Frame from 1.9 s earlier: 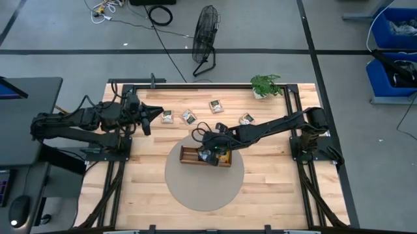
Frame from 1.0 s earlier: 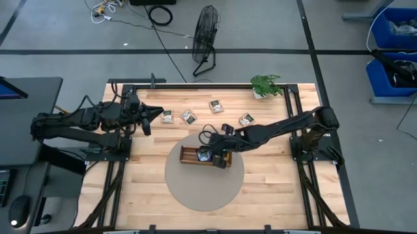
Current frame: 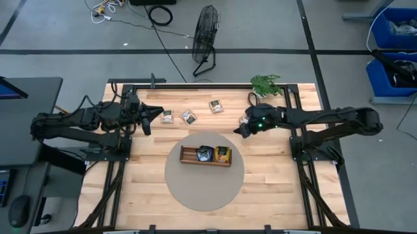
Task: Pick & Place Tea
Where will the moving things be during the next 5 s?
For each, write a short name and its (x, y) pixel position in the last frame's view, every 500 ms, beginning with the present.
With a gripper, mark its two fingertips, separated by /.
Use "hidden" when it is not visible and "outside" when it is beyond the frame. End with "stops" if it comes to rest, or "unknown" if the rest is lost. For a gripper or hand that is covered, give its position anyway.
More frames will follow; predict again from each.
beige tea packet: (246, 120) (246, 121) (246, 121) (246, 121) (245, 121) (241, 122) (237, 123) stops
robot's left gripper: (163, 108)/(164, 109) (163, 108)/(164, 109) (163, 108)/(164, 109) (163, 108)/(164, 109) (163, 108)/(164, 109) (163, 108)/(164, 109) (163, 108)/(164, 109) (164, 108)/(165, 109) (174, 111)/(175, 112) stops
robot's right gripper: (234, 132)/(237, 130) (247, 125)/(257, 126) (250, 118)/(259, 120) (247, 118)/(257, 122) (247, 119)/(255, 122) (249, 121)/(252, 121) (246, 123)/(247, 123) (243, 123)/(243, 123) (238, 120)/(239, 120) (234, 123)/(241, 118) (235, 126)/(241, 122)

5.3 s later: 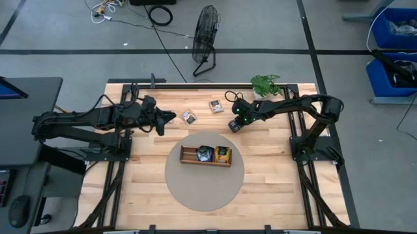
beige tea packet: (235, 124) (233, 122) (224, 119) (218, 123) (212, 129) (210, 128) (210, 128) (211, 125) (211, 122) (211, 119) (212, 117)
robot's left gripper: (175, 114)/(176, 115) (175, 112)/(176, 112) (181, 112)/(183, 112) (198, 117)/(201, 118) (205, 122)/(207, 123) (205, 126)/(207, 127) (206, 128)/(206, 128) (206, 126)/(206, 126) (207, 123)/(207, 123) (207, 120)/(207, 120) (207, 118)/(207, 118)
robot's right gripper: (237, 124)/(238, 124) (234, 118)/(234, 118) (224, 113)/(224, 113) (217, 118)/(217, 118) (212, 125)/(212, 125) (210, 123)/(210, 123) (209, 122)/(209, 122) (214, 119)/(216, 112) (216, 119)/(217, 112) (214, 121)/(215, 116) (215, 117)/(215, 117)

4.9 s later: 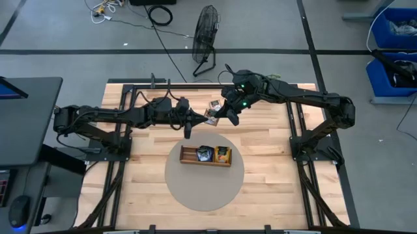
beige tea packet: (212, 117) (212, 119) (213, 120) (211, 121) (209, 122) (202, 125) (192, 131) (185, 141) (185, 145) (189, 146) (195, 150)
robot's left gripper: (207, 118)/(207, 118) (204, 110)/(205, 114) (205, 114)/(205, 119) (205, 114)/(205, 119) (205, 117)/(205, 117) (205, 123)/(205, 123) (185, 125)/(185, 125) (180, 138)/(180, 139) (181, 141)/(181, 141) (186, 143)/(186, 143) (193, 144)/(193, 144)
robot's right gripper: (214, 117)/(214, 117) (220, 122)/(220, 122) (216, 121)/(216, 121) (213, 121)/(213, 121) (212, 121)/(212, 121) (215, 121)/(216, 117) (220, 118)/(221, 109) (222, 118)/(223, 110) (223, 113)/(226, 106) stops

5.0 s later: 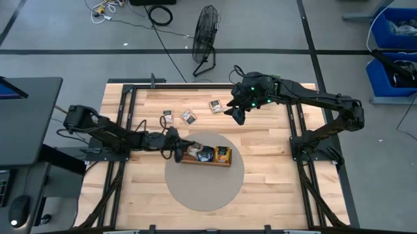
robot's left gripper: (193, 144)/(193, 144) (191, 146)/(191, 147) (187, 141)/(188, 142) (188, 136)/(190, 138) (186, 120)/(187, 121) (179, 112)/(181, 111) (167, 105)/(170, 106) (162, 108)/(168, 108) (160, 111)/(167, 112) (160, 112)/(167, 114) (164, 115)/(166, 116)

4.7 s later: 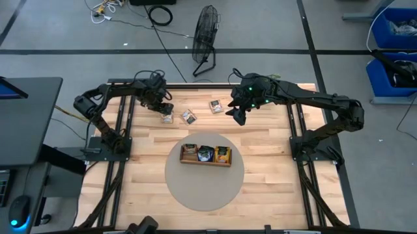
beige tea packet: (167, 117) (169, 119) (172, 121) (172, 116) (179, 117) (188, 117) (190, 131) (190, 148) (188, 146) (190, 147) (191, 149)
robot's left gripper: (161, 112)/(167, 114) (169, 115)/(169, 116) (170, 113)/(171, 114) (171, 109)/(171, 109) (177, 112)/(177, 112) (184, 111)/(184, 111) (187, 129)/(187, 129) (186, 142)/(186, 142) (183, 144)/(183, 144) (187, 142)/(187, 142) (187, 144)/(187, 144)

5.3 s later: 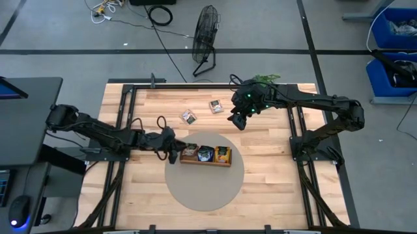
robot's left gripper: (186, 144)/(187, 147) (185, 131)/(187, 135) (182, 123)/(184, 126) stops
robot's right gripper: (228, 119)/(231, 112) (227, 118)/(230, 111) (217, 114)/(221, 109) (216, 106)/(220, 103) (218, 95)/(224, 94) (216, 95)/(221, 92) (217, 98)/(221, 94) (220, 104)/(222, 99) (219, 102)/(221, 96) (218, 103)/(219, 96) (219, 104)/(219, 101)

